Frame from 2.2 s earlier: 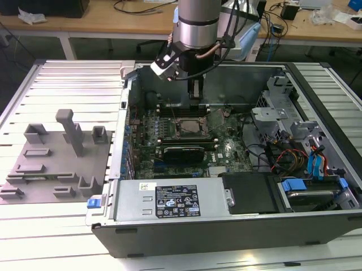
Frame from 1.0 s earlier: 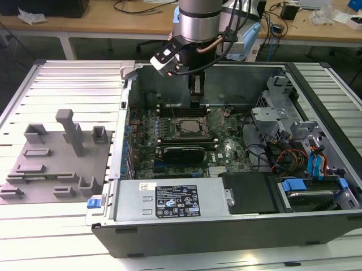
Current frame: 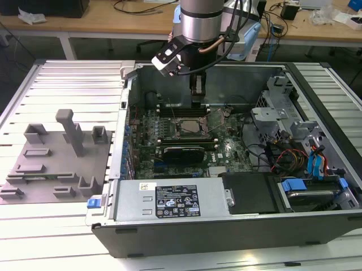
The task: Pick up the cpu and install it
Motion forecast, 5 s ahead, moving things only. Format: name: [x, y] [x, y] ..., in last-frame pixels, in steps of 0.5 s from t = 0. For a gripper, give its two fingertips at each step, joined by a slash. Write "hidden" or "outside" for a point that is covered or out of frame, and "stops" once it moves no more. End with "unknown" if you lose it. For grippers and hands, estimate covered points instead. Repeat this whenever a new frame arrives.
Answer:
gripper: [196, 108]/[196, 108] [199, 108]/[199, 108] [201, 108]/[201, 108] [203, 108]/[203, 108] [204, 108]/[204, 108] [209, 108]/[209, 108] [213, 108]/[213, 108] [217, 108]/[217, 108] [220, 108]/[219, 108] [223, 108]/[223, 108] [228, 108]/[228, 108]

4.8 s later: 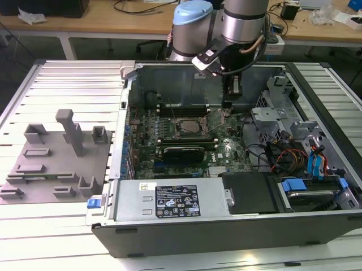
gripper: [226, 108]/[226, 108] [231, 108]/[231, 108] [235, 108]/[235, 107] [235, 108]/[235, 107] [234, 110]/[234, 110] [232, 113]/[232, 113] [231, 116]/[231, 116] [230, 118]/[230, 118] stops

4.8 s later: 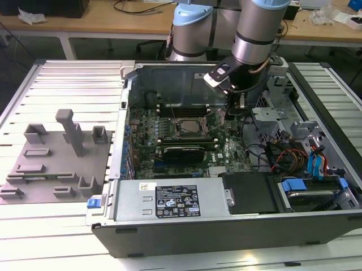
metal CPU socket retention plate: [214, 120] [214, 120] [214, 120] [214, 120] [213, 119] [212, 119] [212, 119] [206, 118] [205, 118] [202, 119] [199, 121]
gripper: [228, 120]/[228, 119] [227, 119]/[227, 119] [227, 119]/[227, 119] [227, 119]/[227, 119] [225, 119]/[225, 119] [223, 119]/[223, 119] [222, 119]/[222, 119] [219, 119]/[219, 119] [216, 119]/[216, 119] [212, 119]/[212, 118] [209, 119]/[209, 118]

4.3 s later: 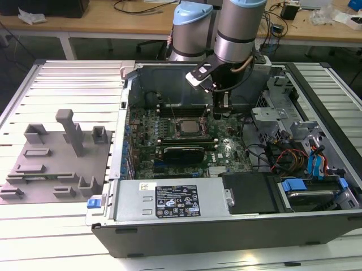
metal CPU socket retention plate: [204, 118] [201, 120] [198, 122] [195, 124] [192, 126] stops
gripper: [214, 119]/[214, 119] [210, 119]/[210, 118] [207, 119]/[207, 118] [207, 118]/[207, 118] [207, 119]/[207, 118] [205, 119]/[205, 119] [202, 120]/[202, 119] [199, 120]/[199, 120] [196, 121]/[196, 121] [193, 121]/[193, 121] [193, 121]/[193, 121]

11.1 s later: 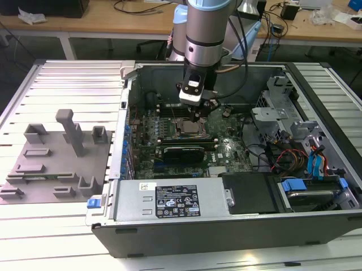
gripper: [194, 121]/[194, 121] [194, 121]/[194, 121] [195, 121]/[194, 121] [195, 121]/[195, 121] [195, 121]/[195, 121] [195, 121]/[195, 121] [195, 120]/[195, 120] [195, 120]/[195, 120] [193, 121]/[192, 121] [191, 122]/[191, 122] [180, 126]/[180, 126]

